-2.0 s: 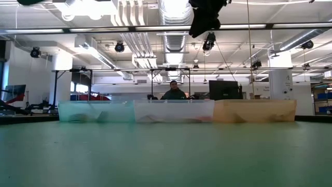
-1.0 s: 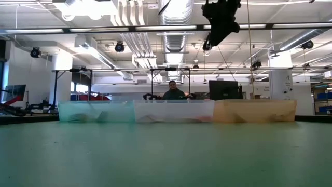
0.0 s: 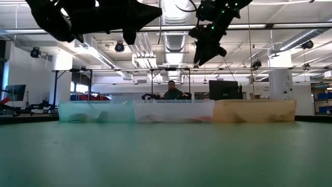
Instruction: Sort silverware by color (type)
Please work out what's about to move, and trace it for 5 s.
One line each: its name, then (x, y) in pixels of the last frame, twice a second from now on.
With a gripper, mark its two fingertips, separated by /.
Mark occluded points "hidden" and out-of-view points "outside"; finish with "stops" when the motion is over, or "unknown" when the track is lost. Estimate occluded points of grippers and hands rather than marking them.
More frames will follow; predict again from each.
metal fork: (160, 17) (153, 38) (149, 41) (149, 42) (145, 48) (149, 35) (150, 33) (151, 31) (155, 30) (179, 45) (218, 69)
robot's left gripper: (160, 11)/(160, 11) (154, 39)/(154, 39) (150, 44)/(150, 44) (150, 44)/(150, 44) (146, 48)/(146, 48) (150, 37)/(150, 37) (152, 31)/(152, 31) (152, 30)/(152, 30) (152, 30)/(152, 30) (155, 34)/(156, 33) (154, 46)/(156, 44)
robot's right gripper: (196, 62)/(200, 64) (179, 61)/(182, 65) (166, 45)/(169, 52) (164, 40)/(167, 50) (158, 39)/(163, 48) (153, 38)/(160, 44) (150, 34)/(157, 41) (154, 38)/(155, 38) (155, 38)/(155, 38) (187, 47)/(187, 47) (233, 74)/(233, 74)

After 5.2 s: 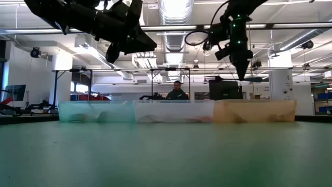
metal fork: (233, 79) (248, 118) stops
robot's left gripper: (154, 48)/(155, 46) (153, 50)/(155, 48) (150, 57)/(152, 55) (151, 52)/(153, 50) (150, 53)/(152, 51) (149, 55)/(151, 54) (153, 49)/(154, 47) (162, 22)/(164, 19) (146, 26)/(147, 23) (111, 40)/(111, 37) (95, 52)/(95, 49)
robot's right gripper: (241, 78)/(241, 78) (253, 77)/(252, 78) (253, 35)/(253, 37) (258, 42)/(258, 43) (255, 69)/(256, 70) (256, 72)/(257, 73) stops

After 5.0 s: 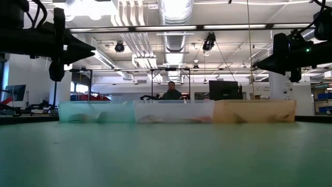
robot's left gripper: (95, 52)/(95, 49) (89, 53)/(89, 50) (88, 48)/(88, 45) (89, 51)/(89, 48) (90, 54)/(90, 51) (91, 57)/(91, 54) (91, 59)/(92, 56) stops

